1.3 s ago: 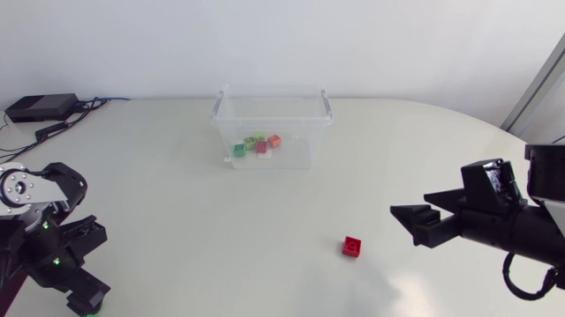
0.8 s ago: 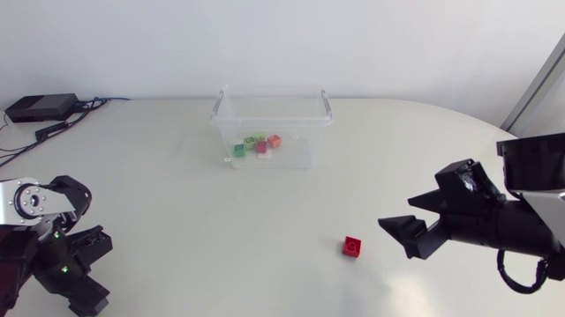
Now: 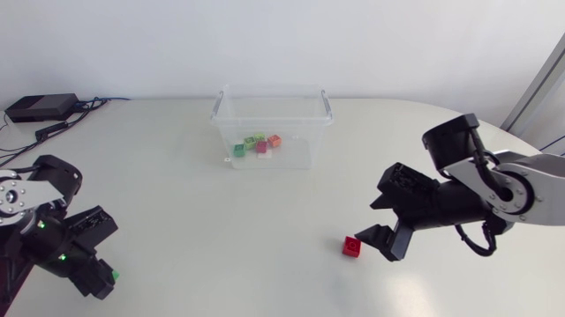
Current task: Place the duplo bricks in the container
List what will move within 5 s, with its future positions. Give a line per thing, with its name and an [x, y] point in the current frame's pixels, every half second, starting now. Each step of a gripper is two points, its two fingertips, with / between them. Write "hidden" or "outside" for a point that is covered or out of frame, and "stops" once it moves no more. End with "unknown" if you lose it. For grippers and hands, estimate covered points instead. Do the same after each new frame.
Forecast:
green duplo brick: [109, 276] [130, 220] [141, 200] [148, 199] [158, 192] [184, 160] [217, 113] [238, 95] [260, 142] [264, 155] [265, 155]
red duplo brick: [351, 247] [351, 247] [351, 247] [351, 245] [358, 231] [351, 190] [330, 138] [317, 119] [317, 106] [304, 95] [292, 125]
robot's left gripper: [104, 280]/[113, 290] [130, 223]/[139, 233] [142, 207]/[151, 216] [146, 206]/[154, 215] [153, 206]/[161, 215] [184, 170]/[193, 178] [216, 117]/[225, 121] [236, 96]/[245, 99] [230, 108]/[254, 116] [196, 88]/[227, 98] [156, 99]/[190, 111]
robot's right gripper: [354, 243]/[371, 211] [350, 266]/[359, 232] [350, 261]/[356, 230] [350, 268]/[353, 239] [360, 261]/[360, 250] [352, 207]/[355, 195] [325, 143]/[332, 133] [311, 129]/[319, 121] [312, 117]/[321, 111] [298, 94]/[307, 89] [282, 108]/[299, 99]

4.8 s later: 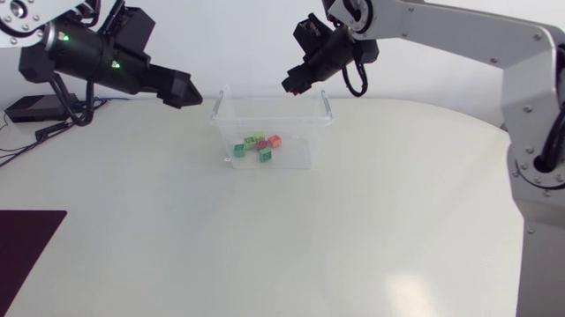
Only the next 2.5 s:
red duplo brick: [294, 89] [294, 144] [295, 156] stops
robot's left gripper: [171, 96]/[204, 107] [136, 105]/[173, 119] [107, 135]/[147, 148] [84, 152]/[130, 169] [68, 173]/[119, 190] [57, 187]/[111, 199]
robot's right gripper: [289, 94]/[299, 88] [279, 109]/[304, 95] [315, 106]/[346, 88] [373, 128]/[411, 109] [422, 154]/[469, 138] [441, 180]/[494, 168]

